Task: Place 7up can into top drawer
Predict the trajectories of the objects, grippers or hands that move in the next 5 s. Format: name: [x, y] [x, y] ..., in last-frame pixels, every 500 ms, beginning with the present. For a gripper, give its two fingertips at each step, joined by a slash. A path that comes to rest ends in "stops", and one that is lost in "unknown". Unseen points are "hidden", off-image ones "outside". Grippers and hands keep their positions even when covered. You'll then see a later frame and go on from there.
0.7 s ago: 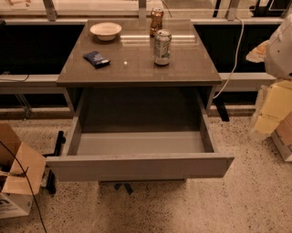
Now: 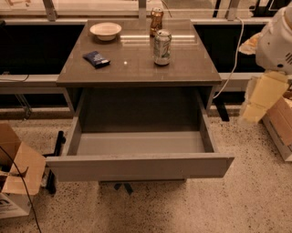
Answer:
silver 7up can: [162, 47] [162, 47] [162, 47] [162, 47] [162, 47] [162, 47] [162, 47] [156, 48] [163, 48] [175, 51] [182, 68]
robot gripper: [245, 122]/[240, 50] [232, 113]/[233, 45] [219, 103]/[227, 40] [203, 91]/[217, 34] [181, 72]/[201, 29] [163, 57]/[184, 28] [149, 54]/[164, 35] [146, 54]/[155, 40] [154, 55]/[161, 41] [168, 60]/[174, 44] [175, 80]/[179, 59]

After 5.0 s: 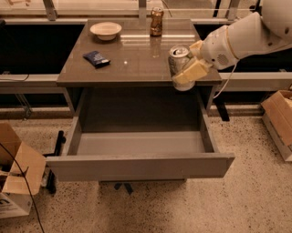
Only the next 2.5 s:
silver 7up can: [182, 68] [177, 84] [172, 97] [168, 111] [165, 119] [163, 121]
robot gripper: [175, 80]/[179, 59] [170, 96]/[173, 74] [166, 109]/[169, 88] [162, 122]/[165, 102] [159, 129]/[162, 110] [156, 131]/[160, 113]

